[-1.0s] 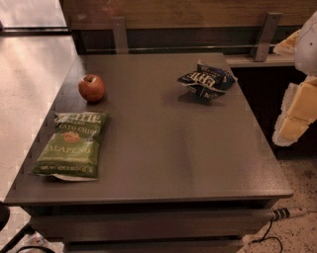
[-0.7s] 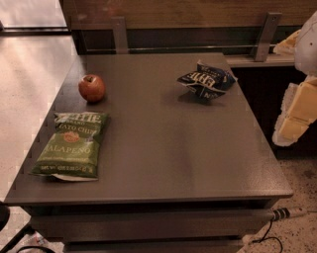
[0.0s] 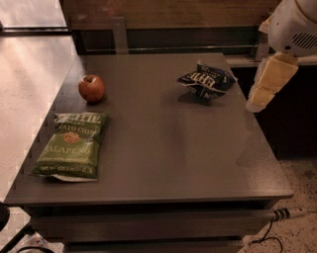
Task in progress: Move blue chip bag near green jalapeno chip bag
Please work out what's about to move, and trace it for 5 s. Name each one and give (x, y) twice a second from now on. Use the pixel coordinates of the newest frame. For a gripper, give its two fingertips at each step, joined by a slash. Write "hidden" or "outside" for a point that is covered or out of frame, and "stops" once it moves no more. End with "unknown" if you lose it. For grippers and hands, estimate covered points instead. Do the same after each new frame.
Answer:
blue chip bag: (207, 82) (207, 82) (207, 82) (207, 82) (207, 82) (205, 84) (202, 84) (201, 83) (201, 83) (204, 81) (209, 74)
robot gripper: (253, 108)/(261, 28) (234, 93)/(248, 26) (220, 89)/(237, 33) (208, 92)/(226, 44) (197, 94)/(215, 55) (191, 97)/(206, 67) (191, 95)/(199, 77) (192, 93)/(195, 83) (192, 93)/(195, 83) (194, 90)/(197, 80) (199, 83)/(201, 72)

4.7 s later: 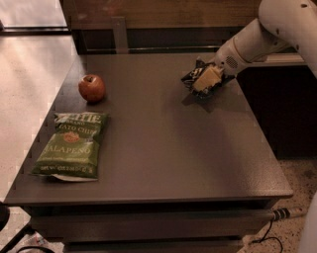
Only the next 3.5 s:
blue chip bag: (206, 80) (210, 71) (204, 76) (194, 87) (183, 97) (156, 111) (142, 118) (136, 121)
robot gripper: (196, 88)/(198, 78) (200, 80)/(203, 68) (195, 85)/(197, 70) (185, 97)/(185, 76) (175, 109)/(174, 83) (149, 124)/(145, 95) (135, 130)/(130, 100) (130, 133)/(124, 102)

